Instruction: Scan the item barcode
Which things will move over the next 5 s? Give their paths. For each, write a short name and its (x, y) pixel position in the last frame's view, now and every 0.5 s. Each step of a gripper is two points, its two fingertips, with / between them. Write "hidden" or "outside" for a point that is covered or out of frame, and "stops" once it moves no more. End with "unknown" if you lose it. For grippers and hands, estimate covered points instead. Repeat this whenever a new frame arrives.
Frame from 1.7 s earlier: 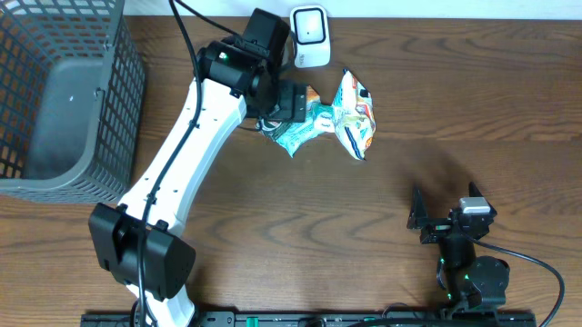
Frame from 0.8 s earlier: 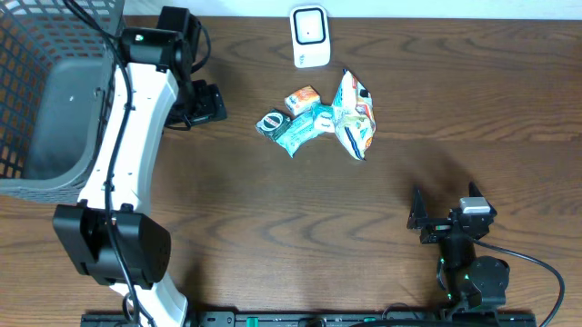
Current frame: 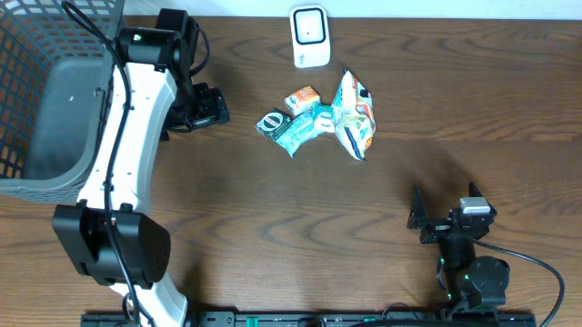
robot's right gripper: (417, 187)/(467, 184) (417, 187)/(467, 184) (417, 187)/(467, 184) (417, 187)/(467, 184) (417, 187)/(467, 184) (417, 187)/(467, 184) (417, 187)/(467, 184) (417, 187)/(467, 184) (400, 192)/(445, 181) (381, 206)/(417, 187) (403, 201)/(445, 170)

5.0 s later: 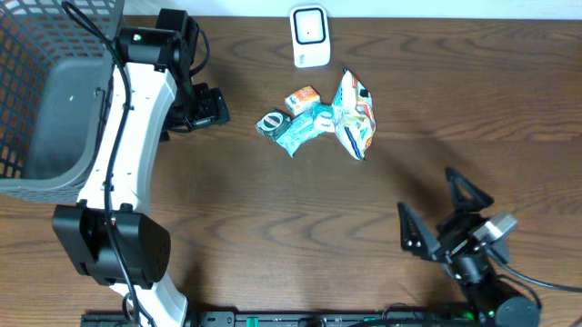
white and yellow snack bag: (354, 115) (354, 115) (354, 115) (354, 116) (360, 110) (368, 99) (373, 114) (377, 129) (380, 142) (380, 143) (376, 131)
small teal tissue pack: (329, 119) (329, 119) (329, 119) (329, 120) (327, 129) (326, 144) (326, 145) stops
robot's right gripper: (403, 201)/(445, 170) (379, 115)/(416, 106) (335, 115)/(371, 117) (330, 119)/(372, 110) (355, 142)/(356, 142) (373, 130)/(373, 130) (394, 153)/(400, 156) (427, 137)/(435, 141) (356, 122)/(399, 120) (360, 146)/(402, 143) (373, 145)/(373, 145)

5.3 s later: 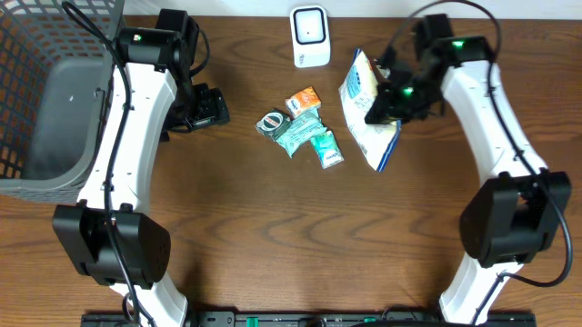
white and yellow snack bag: (370, 110) (384, 131) (399, 152) (407, 165) (405, 165) (404, 165) (401, 167) stops
robot's right gripper: (369, 121)/(369, 121) (401, 157)/(405, 160) (424, 125)/(434, 128) (413, 143)/(420, 143) (439, 139)/(445, 140) (404, 168)/(404, 168) (401, 117)/(401, 117) (399, 148)/(400, 148) (408, 125)/(412, 125) (403, 135)/(410, 135) (393, 139)/(400, 139)

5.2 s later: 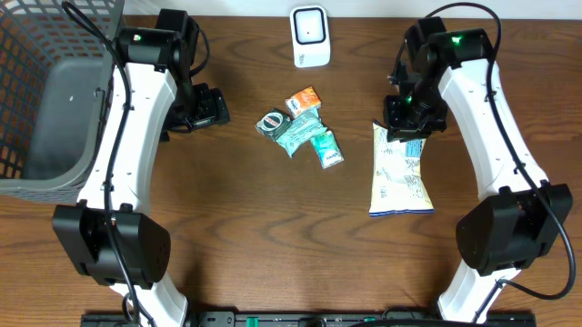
robot's right gripper: (389, 139)/(397, 139) (387, 138)/(395, 138) (386, 135)/(394, 136) (385, 135)/(394, 136) (385, 135)/(394, 135) (382, 136)/(392, 136) (382, 136)/(392, 136) (382, 136)/(392, 136) (375, 135)/(386, 135) (369, 123)/(369, 123) (387, 168)/(387, 168)

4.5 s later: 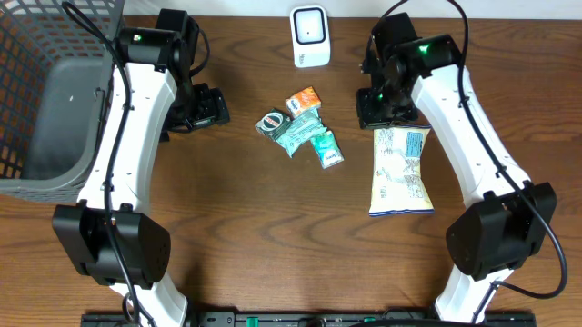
white and yellow snack bag: (400, 170) (392, 170) (384, 170) (379, 168) (378, 163) (376, 160) (376, 160) (376, 159) (376, 156) (376, 154) (371, 155)
robot's right gripper: (369, 123)/(369, 123) (387, 168)/(387, 168) (363, 160)/(363, 160) (375, 139)/(375, 139) (369, 133)/(372, 133) (383, 162)/(383, 162) (387, 199)/(387, 199) (370, 149)/(377, 149) (370, 136)/(389, 136) (385, 121)/(421, 126) (368, 146)/(382, 149)

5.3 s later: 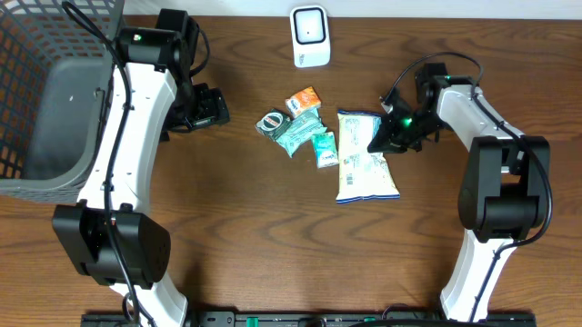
white and yellow snack bag: (364, 155) (365, 145) (372, 150) (372, 150) (372, 150) (372, 150) (364, 148) (362, 139) (369, 103) (367, 108) (366, 114)
robot's right gripper: (370, 149)/(370, 149) (378, 121)/(378, 121) (387, 114)/(387, 114) (390, 120)/(401, 121) (370, 141)/(406, 148) (365, 151)/(391, 160) (361, 150)/(364, 152) (359, 140)/(359, 140) (364, 113)/(364, 113) (362, 116)/(362, 116) (357, 124)/(357, 124)

